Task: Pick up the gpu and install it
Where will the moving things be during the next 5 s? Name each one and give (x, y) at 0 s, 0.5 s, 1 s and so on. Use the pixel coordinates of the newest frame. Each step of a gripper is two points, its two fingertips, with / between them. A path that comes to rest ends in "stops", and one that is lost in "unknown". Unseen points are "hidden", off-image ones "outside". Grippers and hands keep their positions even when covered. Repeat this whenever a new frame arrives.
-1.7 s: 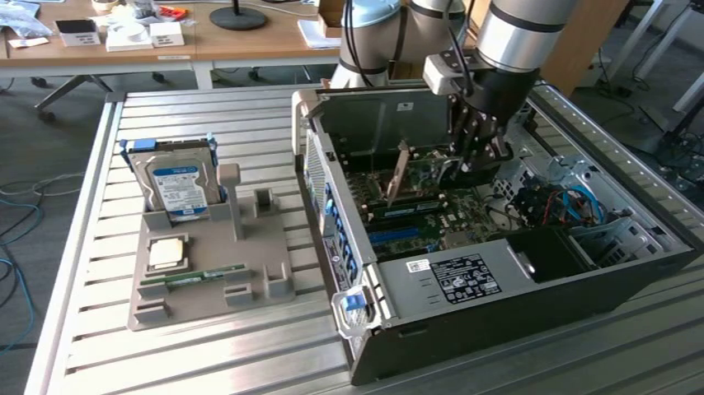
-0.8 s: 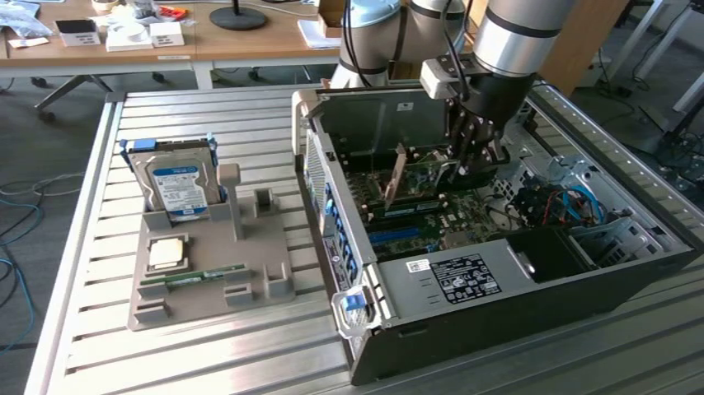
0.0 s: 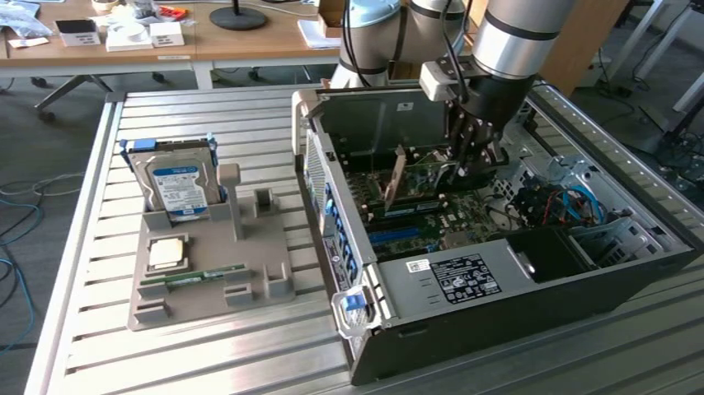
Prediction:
gripper: (452, 170)/(457, 179) (452, 170)/(457, 179) (452, 171)/(457, 179) (451, 173)/(456, 181) (451, 173)/(456, 182) (451, 173)/(456, 182) (450, 174)/(455, 182) (448, 174)/(453, 182) (448, 174)/(453, 182) (444, 175)/(449, 183) (439, 176)/(443, 184)

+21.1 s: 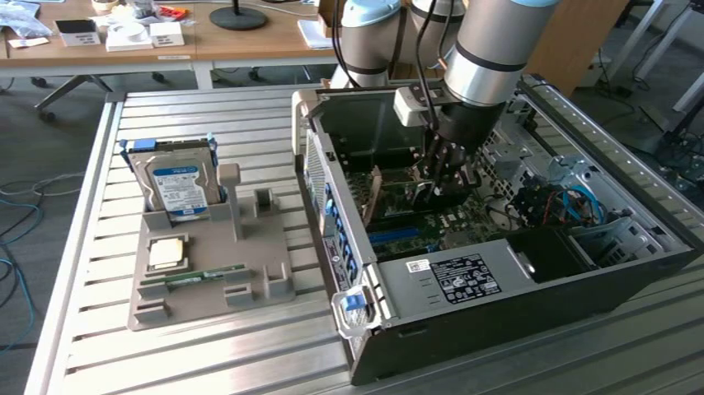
graphics card with metal bracket: (415, 196) (414, 197) (412, 199) (409, 202) (402, 208) stops
gripper: (429, 188)/(434, 197) (429, 188)/(433, 197) (427, 190)/(432, 199) (425, 192)/(430, 201) (423, 194)/(427, 203) (415, 198)/(419, 207) stops

